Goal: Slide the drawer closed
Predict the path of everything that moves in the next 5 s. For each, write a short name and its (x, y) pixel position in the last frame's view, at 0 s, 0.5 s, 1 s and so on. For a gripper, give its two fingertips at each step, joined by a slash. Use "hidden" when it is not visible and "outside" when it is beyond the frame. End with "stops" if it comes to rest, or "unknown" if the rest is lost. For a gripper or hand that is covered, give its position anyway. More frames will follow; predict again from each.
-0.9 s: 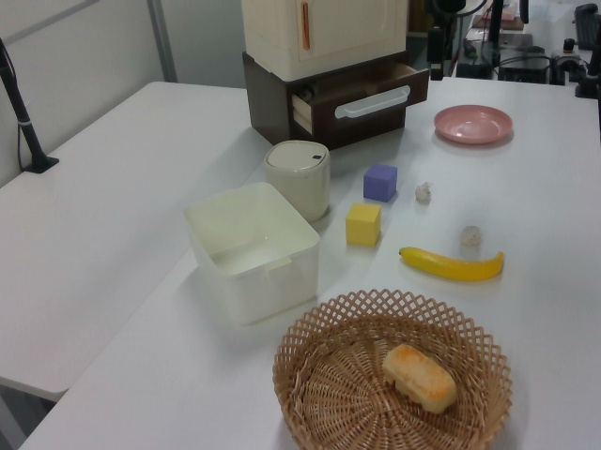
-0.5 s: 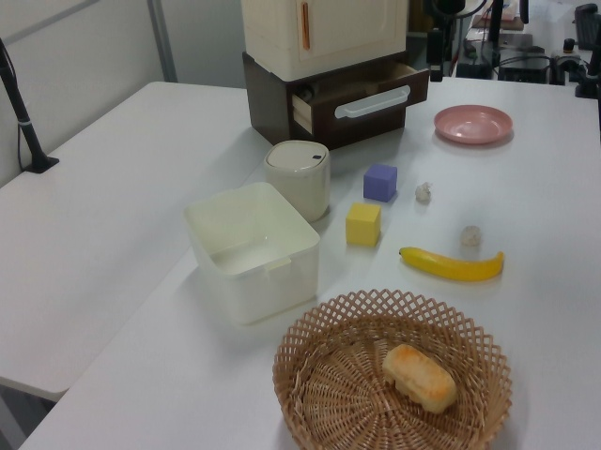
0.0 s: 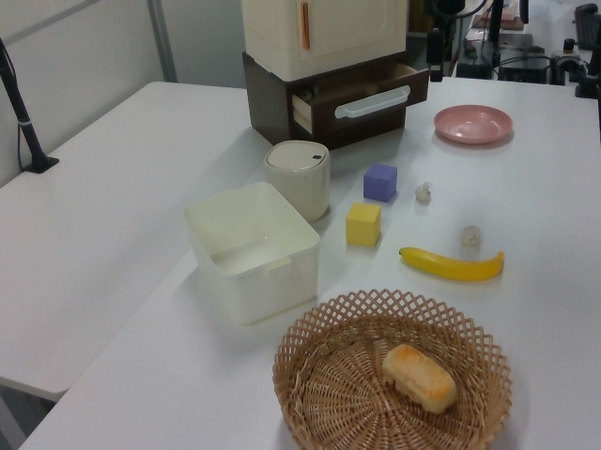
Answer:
gripper: (446, 63)/(437, 82) (446, 63)/(437, 83) (443, 72)/(440, 84) (441, 80)/(441, 80) (442, 79)/(442, 79) (431, 87)/(431, 87) (412, 101)/(412, 102) (393, 122)/(393, 122) (384, 131)/(384, 131) (381, 134)/(381, 134) (376, 128)/(375, 128)

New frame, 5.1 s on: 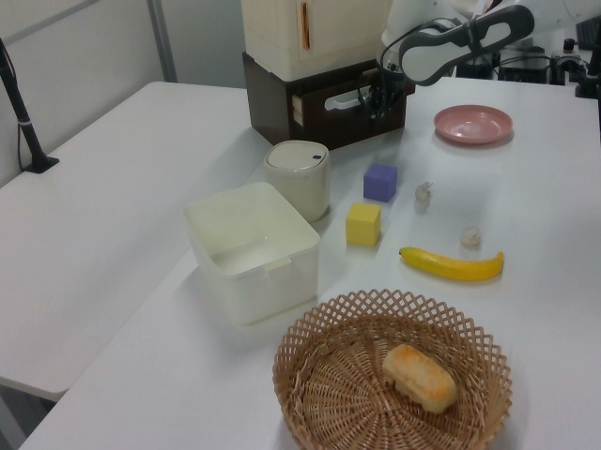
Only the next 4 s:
dark brown drawer with white handle: (351, 91) (344, 86) stops
gripper: (373, 126)/(373, 126) (363, 120)/(363, 120) (358, 122)/(357, 122) (356, 119)/(356, 119) (355, 115)/(355, 115) (360, 117)/(360, 117) (386, 112)/(386, 112) (421, 84)/(420, 85) (449, 67)/(444, 78)

